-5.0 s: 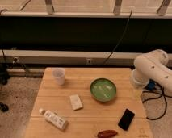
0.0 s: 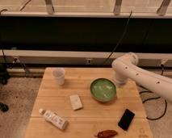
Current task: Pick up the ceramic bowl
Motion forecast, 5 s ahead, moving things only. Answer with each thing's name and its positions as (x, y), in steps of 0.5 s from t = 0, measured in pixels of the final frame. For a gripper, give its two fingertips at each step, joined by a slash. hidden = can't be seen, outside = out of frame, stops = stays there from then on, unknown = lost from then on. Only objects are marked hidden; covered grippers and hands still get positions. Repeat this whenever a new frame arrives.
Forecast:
green ceramic bowl: (103, 90) (103, 90) (103, 90) (103, 90) (103, 90) (103, 90) (103, 90) (103, 90) (103, 90) (104, 88) (106, 86)
robot's right gripper: (119, 98)/(113, 81) (118, 97)/(112, 81) (117, 98)/(112, 82) (117, 98)/(111, 82) (116, 98)/(111, 83) (116, 99)/(110, 84) (116, 102)/(109, 86) (114, 103)/(107, 90) (111, 100)/(110, 96) (111, 97)/(111, 96) (112, 95)/(111, 94)

